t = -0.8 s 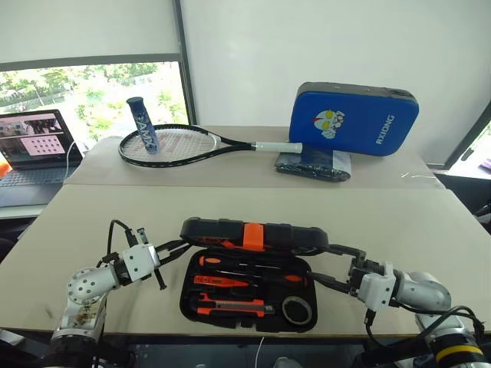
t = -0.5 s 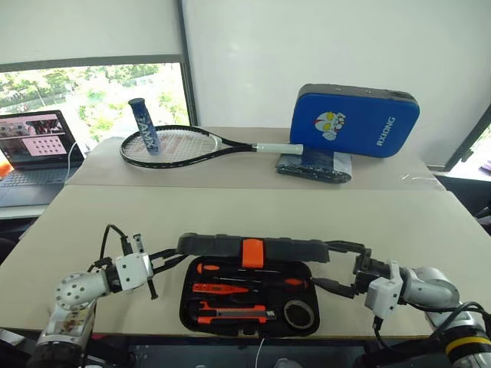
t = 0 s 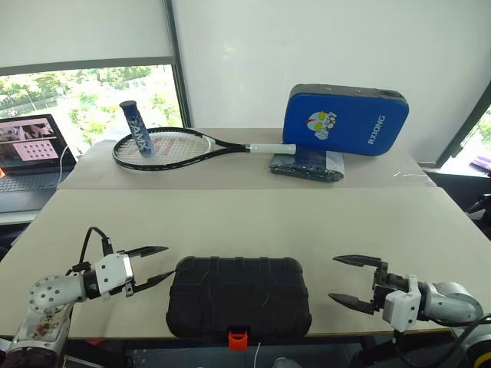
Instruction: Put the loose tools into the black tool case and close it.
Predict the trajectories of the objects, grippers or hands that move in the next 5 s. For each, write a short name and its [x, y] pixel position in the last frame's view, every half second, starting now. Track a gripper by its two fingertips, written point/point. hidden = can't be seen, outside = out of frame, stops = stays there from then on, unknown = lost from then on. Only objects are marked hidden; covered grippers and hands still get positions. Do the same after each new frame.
black tool case with orange latch: [239, 297] [239, 297] [240, 292] [244, 267] [239, 267] [242, 266] [246, 255] stops
left gripper: [169, 248]/[175, 271] [156, 275]/[158, 295] [175, 294]/[175, 296] [192, 274]/[192, 278] [175, 282]/[175, 285] [177, 273]/[177, 276] [189, 268]/[189, 270] [209, 258]/[209, 260] [243, 236]/[243, 238] [256, 228]/[256, 230] [253, 229]/[253, 231]
right gripper: [332, 258]/[328, 294] [333, 293]/[333, 319] [307, 280]/[307, 283] [290, 225]/[290, 228] [304, 229]/[304, 232] [304, 250]/[304, 253] [301, 235]/[301, 238] [293, 247]/[293, 250] [274, 273]/[274, 275] [264, 282]/[264, 285] [261, 279]/[261, 281]

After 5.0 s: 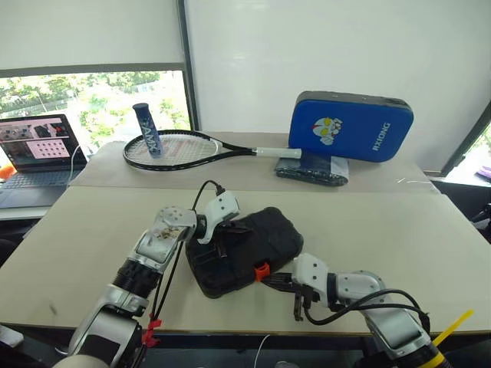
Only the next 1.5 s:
left gripper: [252, 229]/[252, 232] [250, 230]/[250, 233] [232, 235]/[232, 240] [142, 250]/[153, 280]
right gripper: [261, 278]/[261, 281] [259, 279]/[259, 281] [291, 266]/[290, 272] [361, 269]/[351, 307]

